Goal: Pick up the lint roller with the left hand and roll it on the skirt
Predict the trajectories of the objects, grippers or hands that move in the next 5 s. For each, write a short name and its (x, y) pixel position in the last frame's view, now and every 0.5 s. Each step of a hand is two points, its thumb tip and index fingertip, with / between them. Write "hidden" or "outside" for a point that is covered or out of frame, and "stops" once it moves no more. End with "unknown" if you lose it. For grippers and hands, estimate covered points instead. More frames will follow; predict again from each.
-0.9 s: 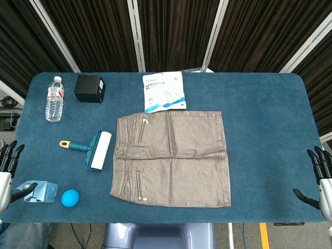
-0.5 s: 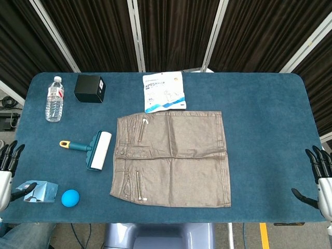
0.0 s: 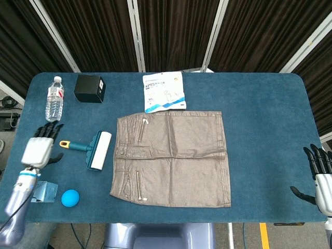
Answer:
teal and white lint roller: (91, 149) (91, 149) (91, 149) (92, 149) (94, 146) (104, 137) (120, 135) (135, 143) (159, 154) (174, 162) (166, 157)
left robot hand: (63, 154)/(63, 125) (78, 153)/(82, 134) (80, 153)/(84, 137) (81, 152)/(84, 140) (82, 146)/(85, 137) (92, 136)/(95, 127) (109, 133)/(113, 123) (128, 139)/(133, 129) (154, 151)/(159, 141) (171, 159)/(177, 150) (162, 156)/(168, 146)
right robot hand: (290, 187)/(304, 147) (296, 186)/(311, 147) (295, 186)/(309, 147) (295, 186)/(309, 147) (296, 184)/(311, 146) (298, 183)/(314, 144) (303, 182)/(321, 143) (307, 181)/(327, 142) (311, 180)/(331, 142) (314, 179)/(331, 142) (314, 180)/(331, 142)

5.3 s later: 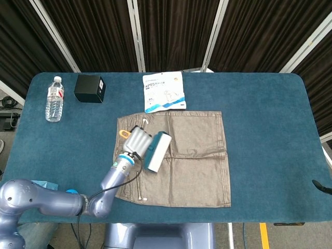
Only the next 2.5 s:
teal and white lint roller: (149, 148) (119, 140) (143, 147) (167, 156) (158, 153) (127, 144)
left robot hand: (146, 148)/(151, 138) (116, 140)/(119, 130) (140, 147)/(143, 137) (165, 157)/(168, 148) (155, 154)/(159, 144) (121, 145)/(125, 135)

